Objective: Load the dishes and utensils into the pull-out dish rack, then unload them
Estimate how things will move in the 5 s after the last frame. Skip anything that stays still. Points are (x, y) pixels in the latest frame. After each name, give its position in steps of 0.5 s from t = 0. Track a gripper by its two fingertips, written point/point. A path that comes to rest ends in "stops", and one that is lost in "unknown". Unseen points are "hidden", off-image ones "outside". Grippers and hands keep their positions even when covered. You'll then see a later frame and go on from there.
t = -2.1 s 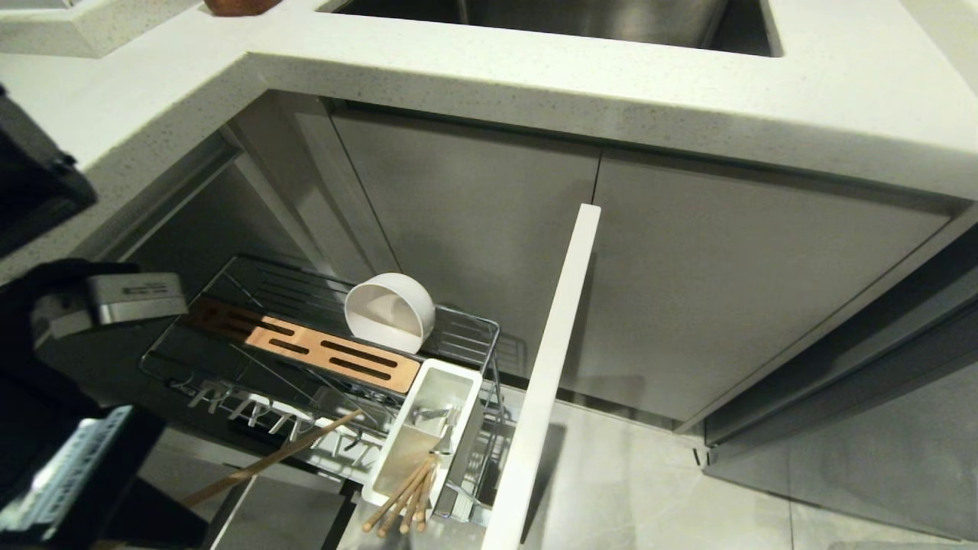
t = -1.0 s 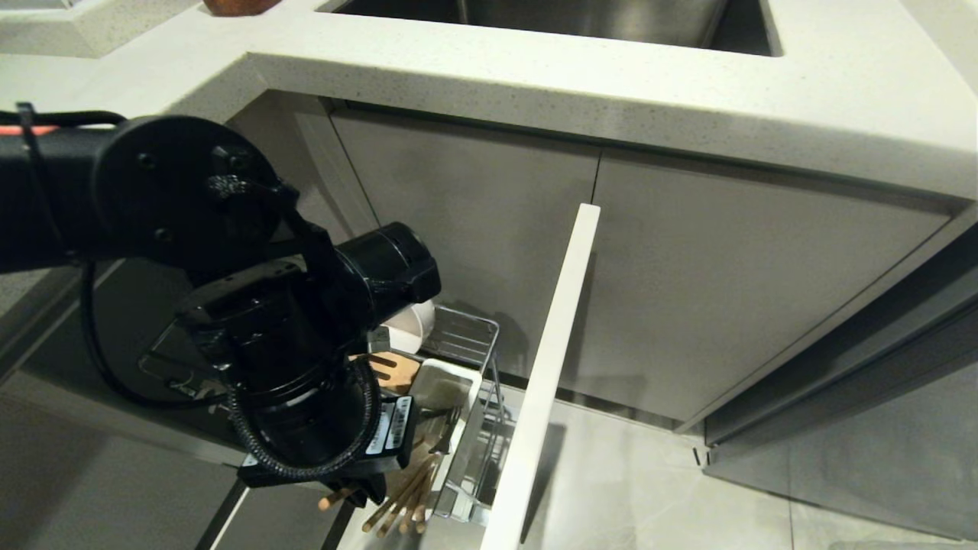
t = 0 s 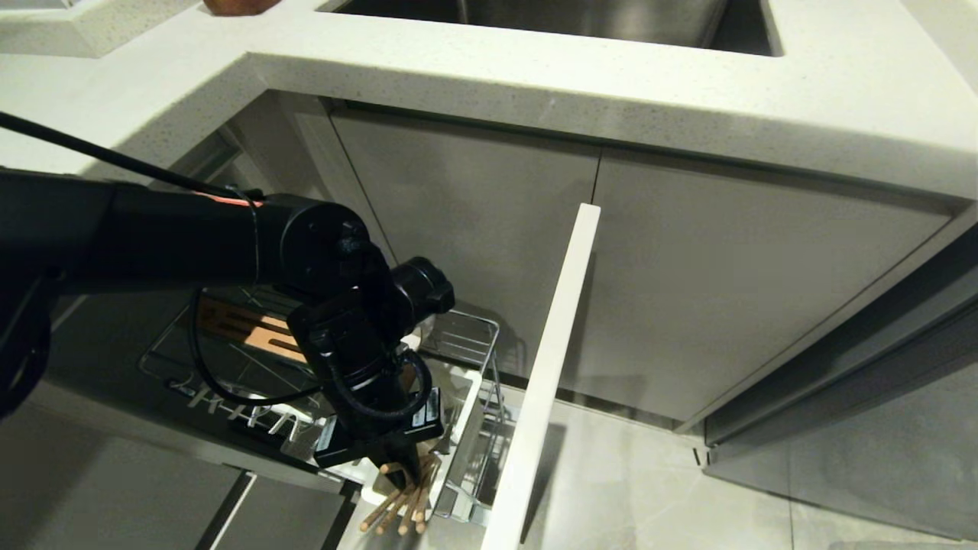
wooden chopstick: (410, 466) (400, 484) (397, 493) stops
black gripper: (403, 489)/(419, 483) (385, 486)/(422, 472) (347, 463)/(421, 437) outside outside outside outside outside outside outside outside

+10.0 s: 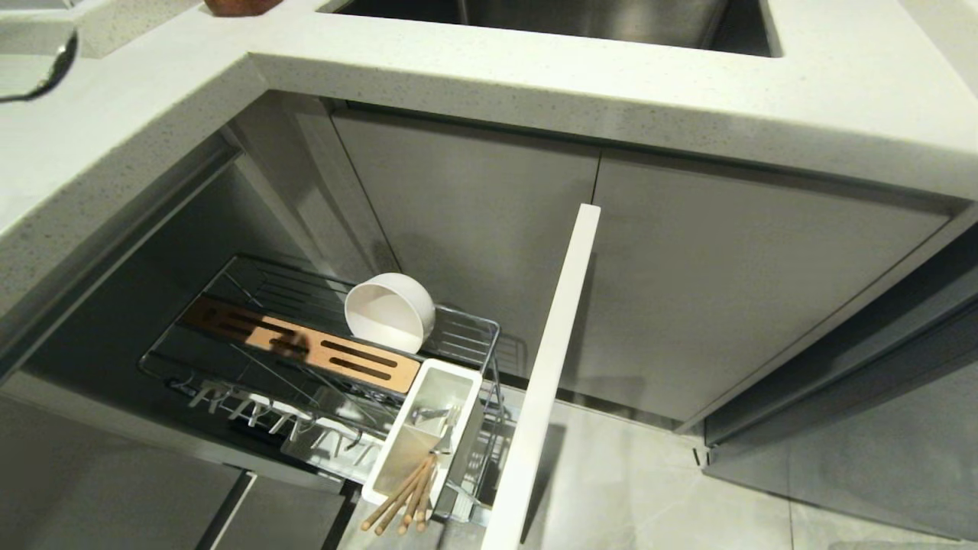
metal spoon: (18, 89) (101, 286) (157, 321) (243, 304) (288, 373) (314, 412) (343, 442) (382, 440) (405, 426) (416, 422) (426, 420)
black gripper: outside outside (78, 383)/(73, 371) (232, 331)/(229, 319) (281, 393)/(278, 381) (303, 435)/(306, 425) (327, 467)/(338, 459) (368, 466)/(381, 460) (398, 439)/(413, 437) (411, 431)/(427, 428) (422, 425)/(439, 421)

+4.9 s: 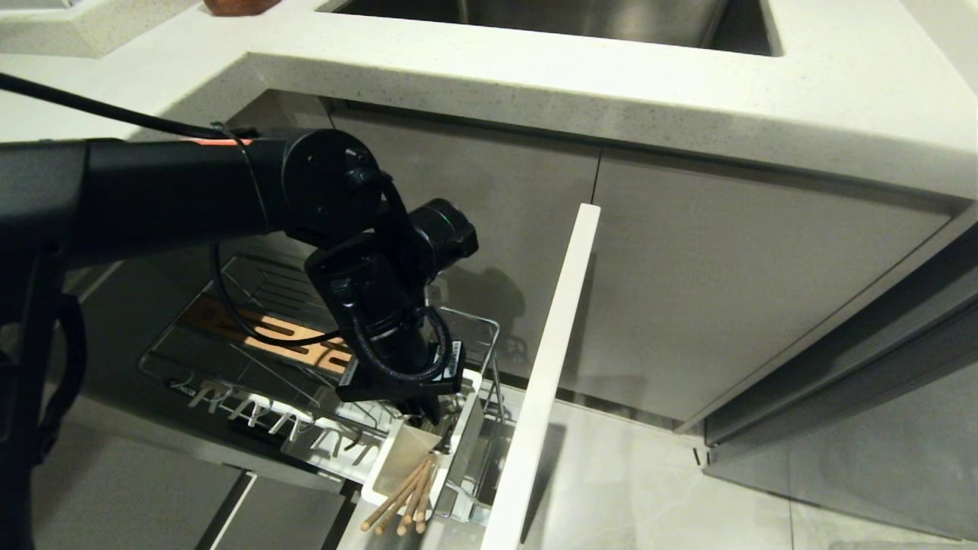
black gripper: (420, 425)/(437, 422) (419, 424)/(441, 419) (397, 416)/(449, 410) (360, 399)/(418, 388) (302, 370)/(340, 355) (237, 341)/(254, 324) outside outside outside outside outside

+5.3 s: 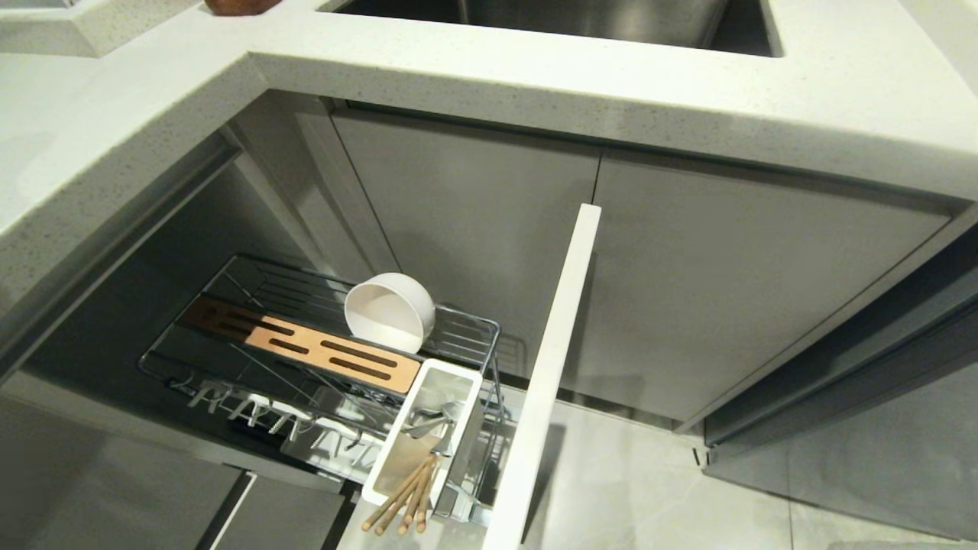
pink plate: hidden hidden hidden hidden hidden hidden (18, 89) (110, 176) (197, 254) (235, 291) (250, 313)
black gripper: outside outside outside outside outside outside outside (214, 86)/(196, 95) (242, 123)/(223, 131) (280, 183)/(260, 188) (296, 211)/(278, 217)

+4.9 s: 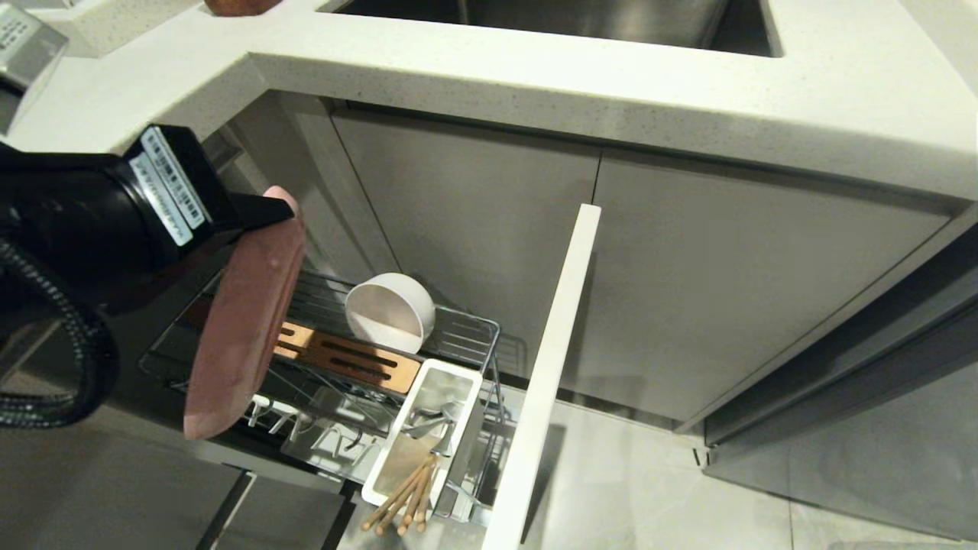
pink plate: (244, 313) (285, 311) (315, 310) (329, 309) (329, 316) (324, 326) (329, 328) (333, 333) (329, 335) (325, 342) (324, 353)
black gripper: (293, 209)/(275, 215) (315, 225)/(297, 231) (331, 240)/(312, 245) (336, 256)/(318, 259) (337, 267)/(318, 269) (339, 282)/(321, 282) (342, 283)/(324, 283) (345, 290)/(327, 290) (342, 293)/(323, 293) (340, 303)/(321, 303) (341, 316)/(322, 316)

